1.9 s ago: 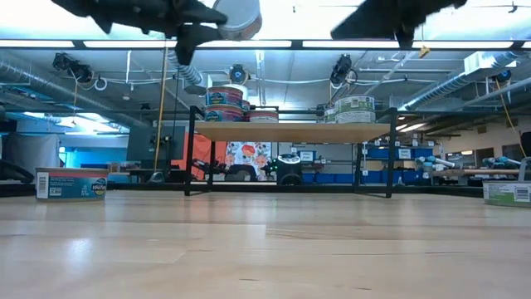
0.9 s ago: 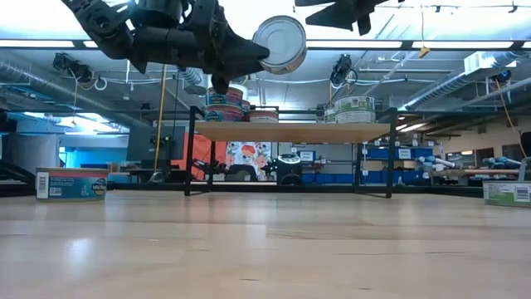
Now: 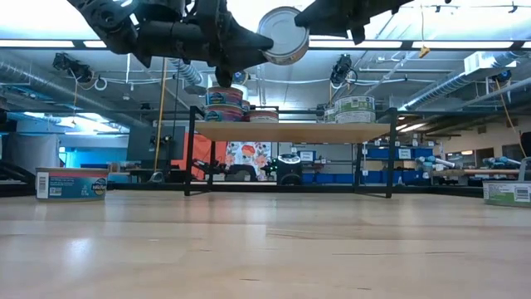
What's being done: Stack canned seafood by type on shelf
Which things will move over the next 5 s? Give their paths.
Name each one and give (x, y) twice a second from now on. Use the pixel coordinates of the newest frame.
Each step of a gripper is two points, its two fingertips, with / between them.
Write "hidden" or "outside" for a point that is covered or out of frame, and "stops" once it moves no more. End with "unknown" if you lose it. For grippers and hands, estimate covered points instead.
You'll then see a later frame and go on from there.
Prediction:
green-label tuna can: (283, 36) (293, 36) (296, 95) (297, 106) (306, 104) (321, 103) (335, 102) (355, 121) (404, 170) (426, 192) (420, 194)
robot's left gripper: (272, 52)/(272, 42) (267, 70)/(271, 60) (268, 70)/(272, 63) (267, 74)/(271, 67) (266, 80)/(267, 77) (263, 87)/(264, 85) (263, 88)/(264, 86) (262, 91)/(263, 90) (261, 94)/(261, 92) stops
robot's right gripper: (295, 22)/(300, 30) (304, 24)/(311, 32) (320, 67)/(321, 69) (316, 57)/(319, 61) (299, 73)/(310, 80) (302, 93)/(311, 93) (308, 97)/(311, 97) (314, 63)/(320, 65) (339, 101)/(364, 103) (437, 142)/(443, 133) (426, 172)/(432, 172)

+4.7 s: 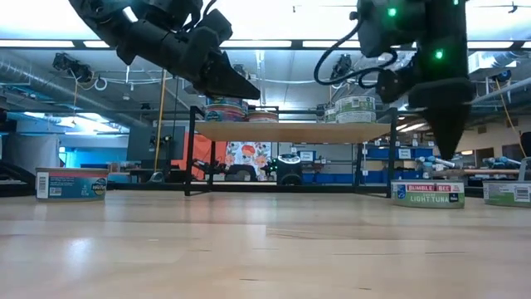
green-label tuna can: (427, 194) (414, 194) (398, 191) (373, 188) (355, 191) (356, 193) (351, 193) (342, 193) (338, 193) (329, 193) (326, 194)
robot's left gripper: (260, 95)/(260, 94) (260, 95)/(260, 93) (258, 99)/(258, 97) (257, 101)/(257, 99) (256, 98)/(256, 94) (287, 127)/(287, 127) (317, 155)/(317, 155) (319, 181)/(319, 181) (314, 186)/(314, 186) (311, 185)/(311, 185) (289, 160)/(289, 160)
robot's right gripper: (449, 159)/(452, 152) (417, 184)/(423, 187) (403, 184)/(403, 184) (369, 138)/(369, 138) (360, 103)/(360, 104) (404, 169)/(405, 168) (397, 201)/(397, 201) (383, 203)/(383, 203) (376, 185)/(376, 185) (376, 180)/(376, 180) (362, 174)/(362, 174)

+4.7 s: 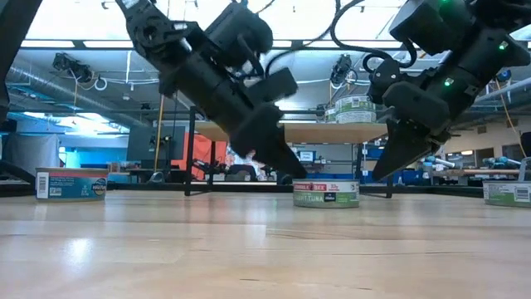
green-label tuna can: (326, 194) (325, 194) (323, 187) (321, 180) (319, 175) (317, 182) (315, 189) (313, 194) (310, 189) (307, 184) (304, 180)
robot's left gripper: (307, 175)/(307, 175) (276, 178)/(276, 178) (280, 190)/(280, 190) (298, 167)/(298, 167) (316, 141)/(316, 141) (320, 137)/(320, 137) (291, 161)/(291, 161) (292, 176)/(292, 176) (292, 183)/(292, 183) (289, 187)/(289, 187) (287, 188)/(287, 188)
robot's right gripper: (375, 179)/(375, 179) (364, 185)/(364, 185) (348, 196)/(348, 196) (347, 204)/(347, 204) (343, 203)/(344, 203) (328, 191)/(328, 191) (343, 172)/(343, 173) (357, 186)/(356, 186) (333, 186)/(333, 186) (311, 162)/(311, 162) (293, 148)/(293, 148)

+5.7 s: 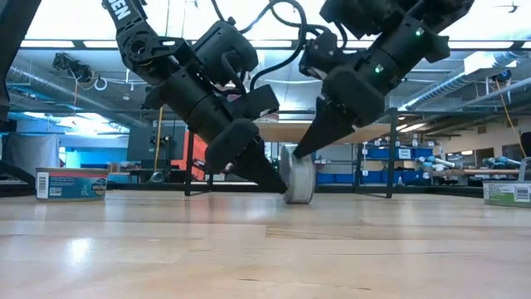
green-label tuna can: (298, 174) (293, 174) (299, 174) (305, 174) (314, 174) (318, 174) (317, 174) (316, 174) (317, 174) (320, 173) (324, 154)
robot's left gripper: (285, 191)/(285, 191) (287, 189)/(287, 189) (265, 178)/(265, 178) (242, 162)/(242, 162) stops
robot's right gripper: (296, 155)/(296, 155) (292, 150)/(293, 150) (298, 131)/(309, 135) (299, 141)/(316, 144) (306, 162)/(322, 163) (310, 163)/(321, 164) (316, 156)/(327, 158) (323, 160)/(329, 161) (325, 161)/(331, 162) (331, 162)/(336, 163) (331, 142)/(334, 142)

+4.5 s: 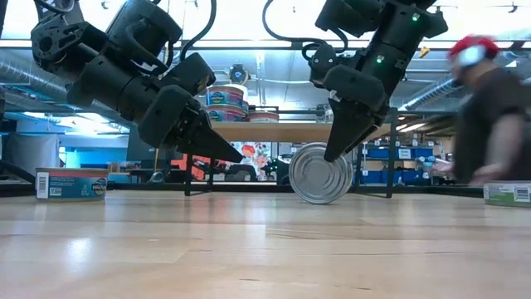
green-label tuna can: (320, 173) (324, 154) (303, 86) (298, 82) (300, 110) (303, 116) (305, 119) stops
robot's left gripper: (241, 159)/(241, 159) (240, 161)/(240, 161) (231, 155)/(231, 155) (228, 147)/(228, 147) stops
robot's right gripper: (331, 162)/(336, 163) (331, 142)/(334, 142) (313, 77)/(316, 76) (305, 78)/(306, 70) (304, 110)/(303, 100) (310, 120)/(308, 109) (312, 127)/(310, 114) (305, 117)/(305, 117) (306, 120)/(306, 119) (295, 97)/(295, 95) (294, 104)/(294, 104)

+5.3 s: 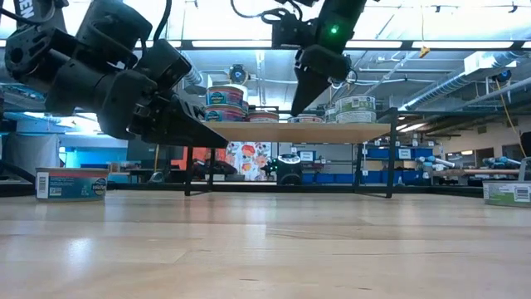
teal and pink seafood can: (71, 184) (71, 184) (71, 184) (73, 184) (74, 184) (75, 184) (75, 184) (77, 184) (82, 181) (96, 172) (110, 167)
robot's left gripper: (226, 144)/(226, 144) (220, 121)/(220, 121) (137, 142)/(137, 142) (63, 160)/(61, 160) (71, 162)/(68, 164) (70, 172)/(67, 174) (63, 174)/(58, 176) (67, 174)/(55, 177) (62, 175)/(60, 175) (93, 135)/(93, 135) (117, 107)/(117, 107)
robot's right gripper: (295, 115)/(295, 115) (284, 140)/(284, 140) (305, 158)/(305, 158) (313, 168)/(313, 168) (308, 165)/(308, 165) (304, 162)/(304, 162) (300, 160)/(300, 160) (299, 160)/(299, 160) (299, 160)/(299, 160) (305, 164)/(305, 164) (306, 165)/(306, 164)

